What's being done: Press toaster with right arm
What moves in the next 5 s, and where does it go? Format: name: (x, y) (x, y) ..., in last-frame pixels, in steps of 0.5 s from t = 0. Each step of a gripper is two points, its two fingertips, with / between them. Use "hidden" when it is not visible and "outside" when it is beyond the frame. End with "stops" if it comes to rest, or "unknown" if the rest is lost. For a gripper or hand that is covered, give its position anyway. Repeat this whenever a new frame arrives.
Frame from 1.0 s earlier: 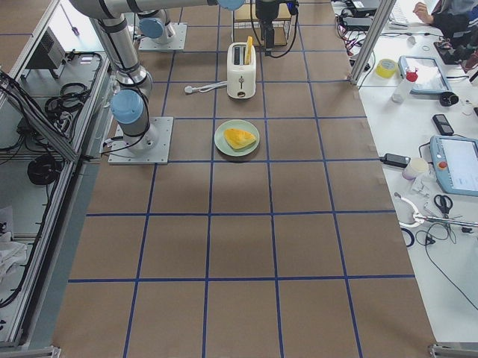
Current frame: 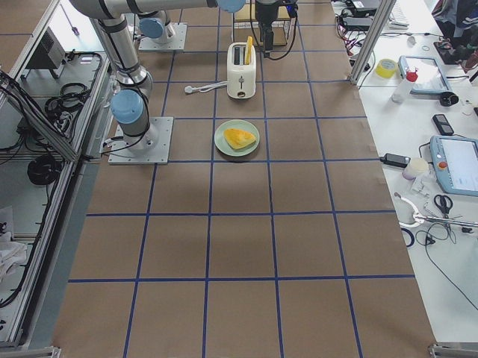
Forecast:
black robot gripper: (266, 57)/(268, 57) (259, 54)/(261, 54) (256, 55)/(258, 55) (253, 57)/(255, 57) (250, 59)/(252, 59) (248, 66)/(250, 66) (245, 75)/(247, 75) (243, 84)/(245, 84) (242, 88)/(244, 88) (241, 89)/(244, 89) (241, 92)/(244, 92)

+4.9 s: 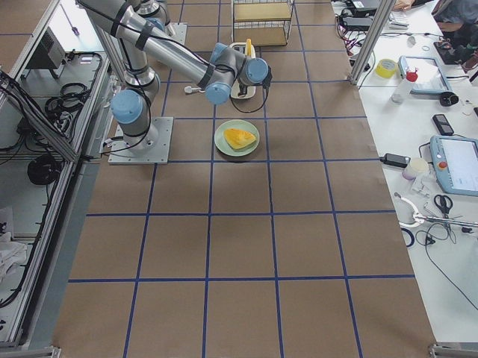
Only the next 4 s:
black robot gripper: (241, 92)/(243, 92) (242, 93)/(245, 93) (244, 86)/(246, 86) (246, 78)/(248, 78) (248, 71)/(251, 71) (254, 63)/(256, 63) (259, 55)/(261, 55) (262, 56)/(265, 56) (266, 56)/(268, 56)

